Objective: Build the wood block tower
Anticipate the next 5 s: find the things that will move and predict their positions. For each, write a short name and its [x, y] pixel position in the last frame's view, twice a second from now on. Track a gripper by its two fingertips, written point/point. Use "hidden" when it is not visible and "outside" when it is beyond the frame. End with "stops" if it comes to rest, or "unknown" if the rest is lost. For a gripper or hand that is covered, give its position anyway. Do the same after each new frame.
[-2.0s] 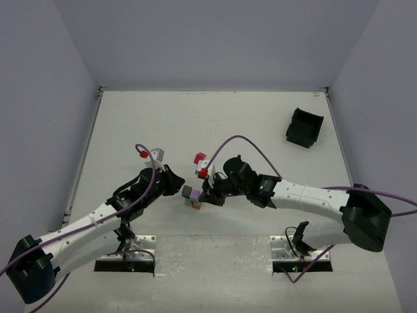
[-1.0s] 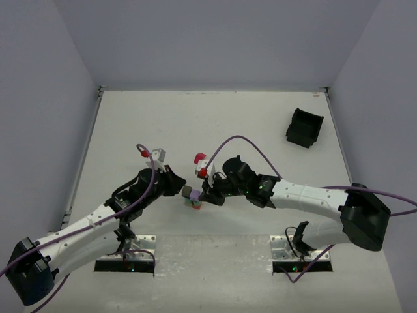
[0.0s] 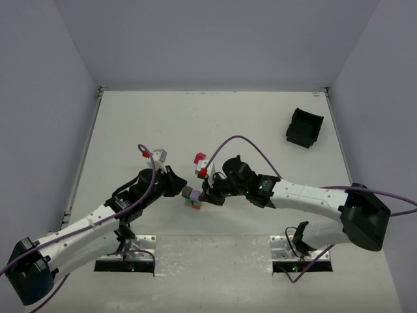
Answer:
robot's left gripper: [187, 181]/[187, 181] [186, 180]/[186, 180] [186, 180]/[186, 180] [186, 180]/[186, 180] [181, 178]/[181, 178] [154, 167]/[175, 159] [140, 164]/[162, 154] [138, 165]/[161, 155] [140, 163]/[164, 156] [142, 162]/[166, 155] [146, 162]/[169, 156]
robot's right gripper: [199, 200]/[199, 200] [198, 201]/[198, 200] [198, 201]/[198, 201] [198, 201]/[198, 201] [199, 201]/[199, 201] [217, 187]/[232, 173] [230, 159]/[250, 147] [213, 155]/[212, 133] [209, 167]/[201, 150] [204, 167]/[195, 150] [204, 170]/[197, 158]

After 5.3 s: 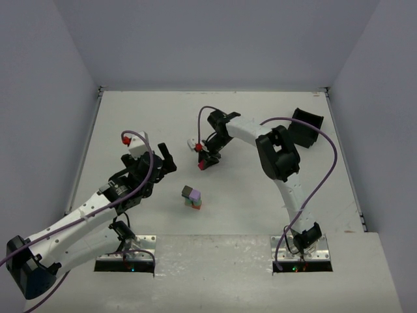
robot's left gripper: [147, 162]/[171, 157] [146, 162]/[169, 155] [144, 150]/[167, 141] [144, 151]/[167, 142] [143, 157]/[165, 147] [140, 161]/[161, 149] stops
robot's right gripper: [203, 169]/[200, 164] [201, 160]/[200, 156] [212, 145]/[213, 140] [221, 146]/[224, 141] [198, 164]/[202, 159] [189, 187]/[193, 182] [184, 187]/[188, 182] stops

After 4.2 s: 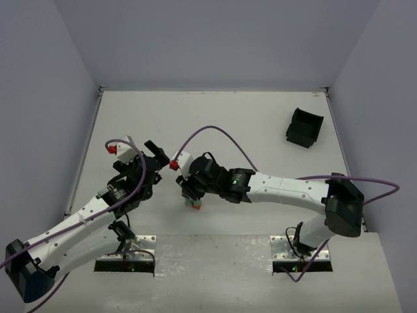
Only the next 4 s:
robot's right gripper: [183, 190]/[187, 185] [183, 190]/[187, 185] [183, 190]/[186, 185] [183, 190]/[187, 185] [181, 191]/[187, 184] [176, 195]/[191, 175] [215, 145]/[237, 136] [257, 174]/[276, 177] [263, 164]/[282, 170]

